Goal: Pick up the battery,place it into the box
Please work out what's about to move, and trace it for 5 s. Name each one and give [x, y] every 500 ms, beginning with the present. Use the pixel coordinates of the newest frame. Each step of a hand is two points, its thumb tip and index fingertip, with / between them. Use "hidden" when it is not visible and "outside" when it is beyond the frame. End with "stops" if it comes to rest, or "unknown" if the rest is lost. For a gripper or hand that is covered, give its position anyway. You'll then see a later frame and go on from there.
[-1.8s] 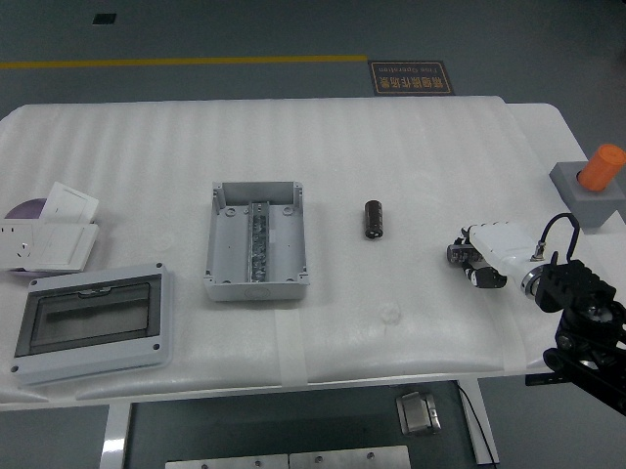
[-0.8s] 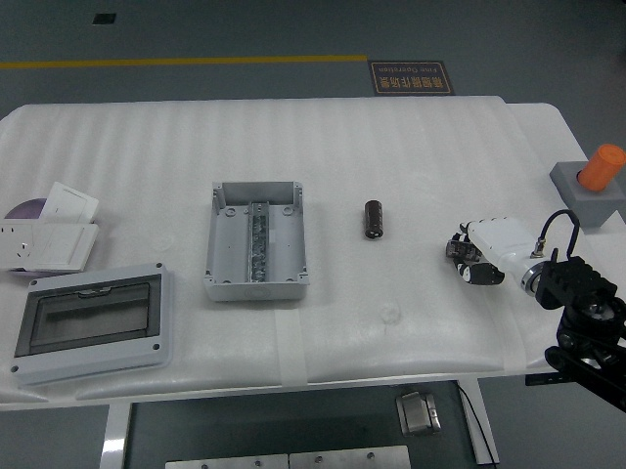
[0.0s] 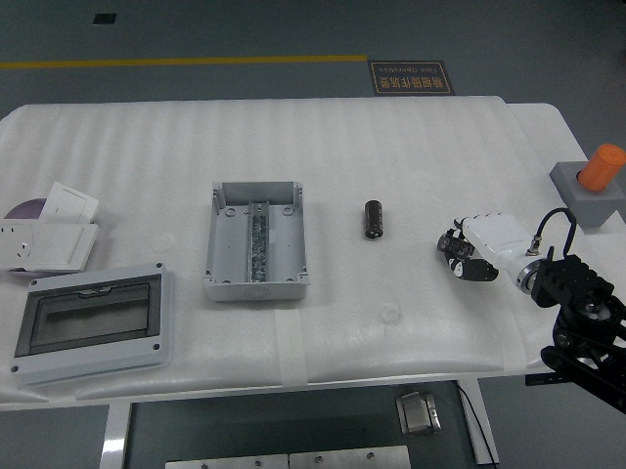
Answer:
short dark cylindrical battery: [456, 247] [385, 217] [325, 221] [282, 237] [285, 257] stops
white and black robot hand: [448, 255]/[447, 234] [384, 230]/[381, 202] [325, 234]/[320, 205] [280, 246]/[277, 206] [299, 245]/[310, 169] [365, 236]/[366, 174] [372, 242]/[373, 182] [369, 237]/[369, 188] [369, 237]/[369, 198] [371, 237]/[370, 201] [373, 234]/[371, 200]

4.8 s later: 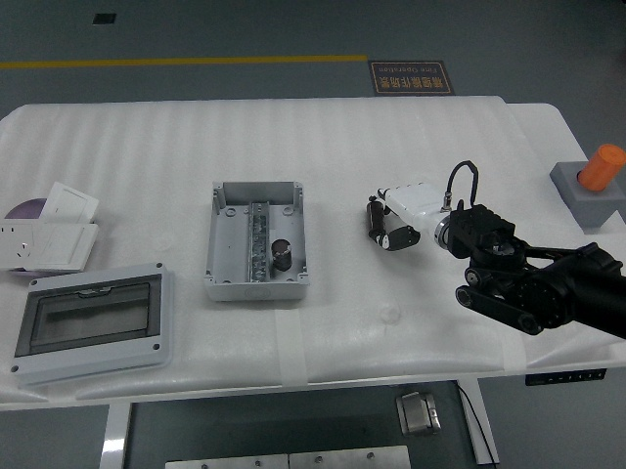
long dark cylindrical battery: [377, 220] [378, 219] [379, 219] [377, 216] [375, 217] [374, 218] [374, 218] [374, 220] [374, 221] [374, 220] [343, 212]
white and black robot hand: [373, 235]/[371, 200] [375, 232]/[372, 199] [377, 230]/[374, 199] [376, 235]/[371, 197] [375, 240]/[371, 188] [376, 243]/[372, 188] [370, 238]/[368, 193] [369, 235]/[371, 200] [370, 236]/[372, 201] [370, 235]/[371, 200] [343, 231]/[338, 191]

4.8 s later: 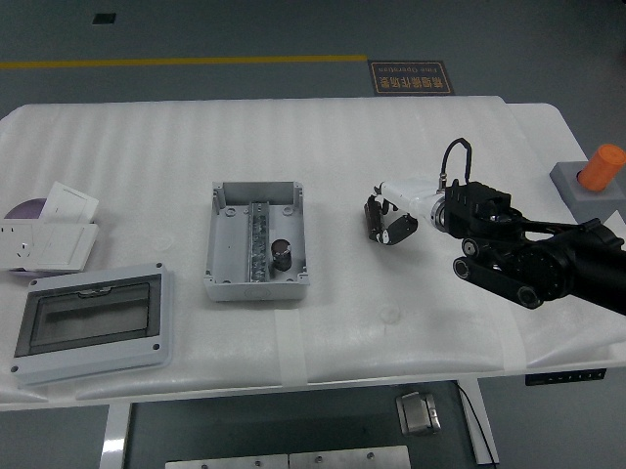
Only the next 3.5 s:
long dark cylindrical battery: [374, 220] [298, 200] [261, 206] [257, 236] [257, 250] stops
white and black robot hand: [372, 236]/[370, 200] [299, 222]/[291, 177] [265, 230]/[253, 183] [263, 241]/[258, 183] [291, 215]/[302, 148] [369, 173]/[396, 123] [405, 137]/[433, 105] [450, 126]/[478, 99]

